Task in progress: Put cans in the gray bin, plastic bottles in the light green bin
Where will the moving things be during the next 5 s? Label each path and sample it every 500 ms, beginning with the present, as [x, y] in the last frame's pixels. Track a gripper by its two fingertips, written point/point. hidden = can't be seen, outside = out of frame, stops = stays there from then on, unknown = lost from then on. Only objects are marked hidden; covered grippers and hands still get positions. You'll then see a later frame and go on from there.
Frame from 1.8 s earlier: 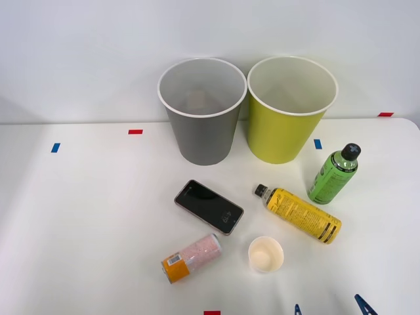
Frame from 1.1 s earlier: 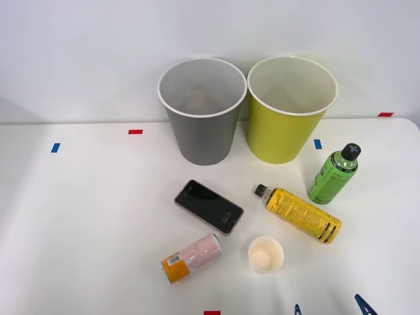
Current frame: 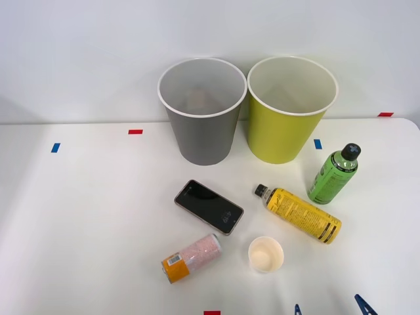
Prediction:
gripper: [297, 305]/[356, 295] [297, 305]/[356, 295] [297, 305]/[356, 295] [297, 305]/[356, 295] [297, 305]/[356, 295] [297, 305]/[356, 295] [297, 305]/[356, 295] [297, 305]/[356, 295] [297, 298]/[356, 289] [309, 268]/[366, 264] [316, 225]/[369, 225]

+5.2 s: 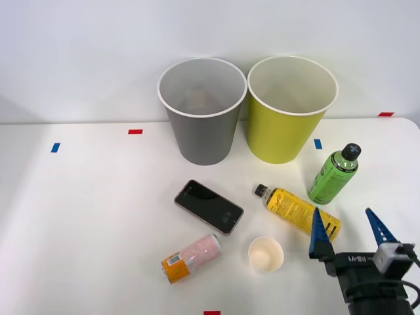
green plastic bottle: [334, 175] [334, 175] [334, 175] [334, 175] [334, 175] [335, 175] [327, 173] [324, 161] [322, 136] [317, 95] [312, 55]
yellow plastic bottle: [300, 214] [300, 214] [300, 214] [300, 214] [300, 214] [300, 214] [300, 214] [298, 217] [295, 222] stops
gripper: [317, 208]/[367, 209] [318, 193]/[367, 195] [319, 178]/[366, 181] [320, 168]/[364, 171] [321, 165]/[357, 169] [322, 162]/[351, 167] [315, 160]/[345, 167] [310, 148]/[343, 156] [306, 123]/[344, 131] [303, 81]/[339, 89] [299, 40]/[334, 46]

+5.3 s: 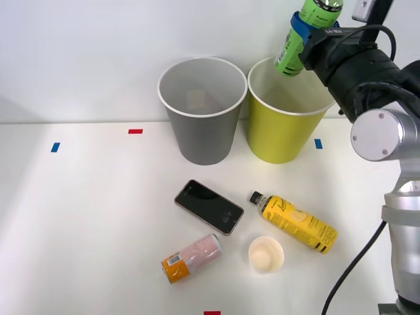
green plastic bottle: [309, 28] [298, 57] [287, 85] [277, 112] stops
gripper: [297, 12]/[330, 18] [298, 38]/[339, 40] [300, 63]/[349, 62] [303, 91]/[360, 86] [332, 151]/[392, 153] [351, 180]/[414, 188] [351, 211]/[415, 222] [346, 232]/[409, 245] [343, 249]/[404, 259] [342, 272]/[407, 275] outside

